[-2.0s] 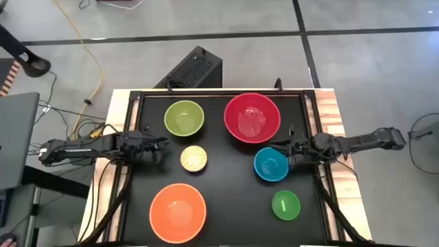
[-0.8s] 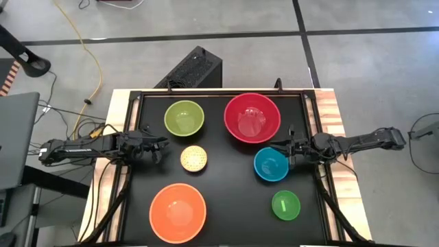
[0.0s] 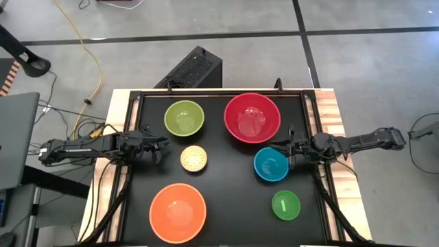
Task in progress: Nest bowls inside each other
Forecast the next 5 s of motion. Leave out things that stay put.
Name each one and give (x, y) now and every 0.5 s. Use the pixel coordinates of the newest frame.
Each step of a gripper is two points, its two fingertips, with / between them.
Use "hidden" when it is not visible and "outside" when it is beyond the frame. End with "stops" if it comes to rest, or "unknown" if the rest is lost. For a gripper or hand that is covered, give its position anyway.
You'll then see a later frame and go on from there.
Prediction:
orange bowl: (178, 213) (178, 213) (178, 213) (178, 213) (178, 213) (178, 213) (181, 212) (187, 211) (206, 176) (231, 124) (247, 112)
right gripper: (268, 145)/(270, 142) (280, 136)/(280, 132) (241, 152)/(242, 148) (203, 169)/(204, 165) (189, 183)/(193, 178) (192, 196)/(199, 190) (193, 201)/(201, 194) (194, 200)/(199, 194) (214, 167)/(218, 160) (240, 116)/(245, 111) (257, 103)/(262, 101)

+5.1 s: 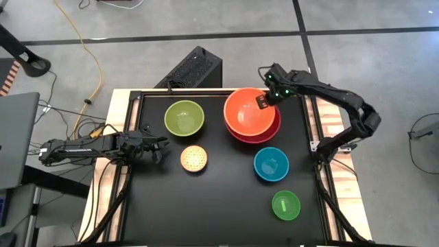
light green bowl: (184, 118) (184, 118) (184, 118) (184, 118) (184, 118) (184, 118) (184, 118) (184, 118) (185, 118) (186, 120) (199, 102)
right gripper: (260, 103)/(265, 102) (256, 107)/(261, 105) (255, 110)/(262, 107) (252, 113)/(259, 109) (238, 115)/(245, 112) (221, 119)/(227, 116) (195, 125)/(202, 123) (194, 114)/(201, 112) (194, 116)/(199, 113) (193, 116)/(198, 112) (204, 95)/(209, 92)

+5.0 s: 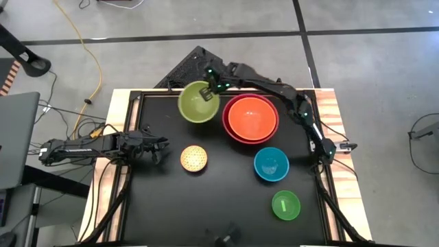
light green bowl: (199, 102) (221, 106) (243, 110) (250, 118) stops
right gripper: (204, 95)/(209, 92) (230, 101)/(235, 99) (256, 107)/(261, 106) (261, 115)/(267, 114) (260, 117)/(266, 116) (259, 117)/(267, 116) (260, 117)/(269, 116) (256, 129)/(264, 127) (260, 150)/(268, 147) (266, 159)/(273, 154) (270, 160)/(276, 153)

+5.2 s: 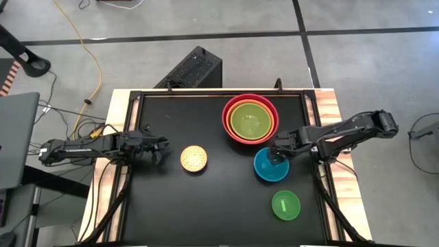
blue bowl: (271, 164) (270, 165) (261, 166) (254, 140) (249, 118) (250, 119) stops
right gripper: (272, 160)/(277, 152) (274, 162)/(277, 156) (269, 159)/(273, 154) (260, 134)/(265, 131) (252, 112)/(257, 110) (252, 114)/(257, 111) (252, 116)/(260, 111) (252, 112)/(259, 109) (248, 136)/(255, 132) (246, 169)/(252, 165) (213, 166)/(219, 162)

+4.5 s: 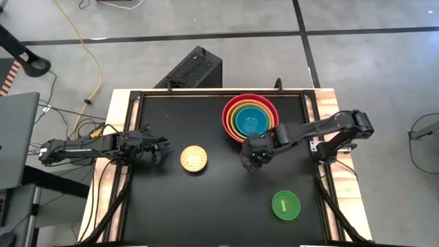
small perforated orange bowl: (193, 158) (193, 158) (193, 158) (193, 158) (195, 159) (195, 157) (204, 143) (221, 125) (238, 116) (244, 117) (250, 118)
right gripper: (248, 169)/(254, 165) (214, 166)/(220, 163) (200, 161)/(204, 154) (199, 163)/(202, 155) (200, 163)/(202, 157) (201, 160)/(203, 155) (210, 146)/(213, 141) (226, 127)/(230, 123) (240, 116)/(245, 112) (245, 118)/(250, 114) (250, 119)/(254, 115)

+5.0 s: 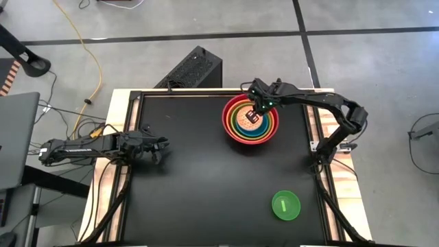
small translucent green bowl: (286, 205) (286, 205) (286, 205) (286, 205) (286, 205) (286, 205) (285, 207) (281, 204) (261, 176) (258, 157) (255, 138)
right gripper: (250, 119)/(254, 115) (251, 122)/(255, 117) (252, 122)/(259, 116) (253, 136)/(260, 131) (266, 171)/(272, 164) (279, 206)/(283, 197) (280, 207)/(283, 200) (277, 204)/(280, 198) (265, 175)/(268, 169) (260, 156)/(264, 151) (255, 136)/(260, 132)

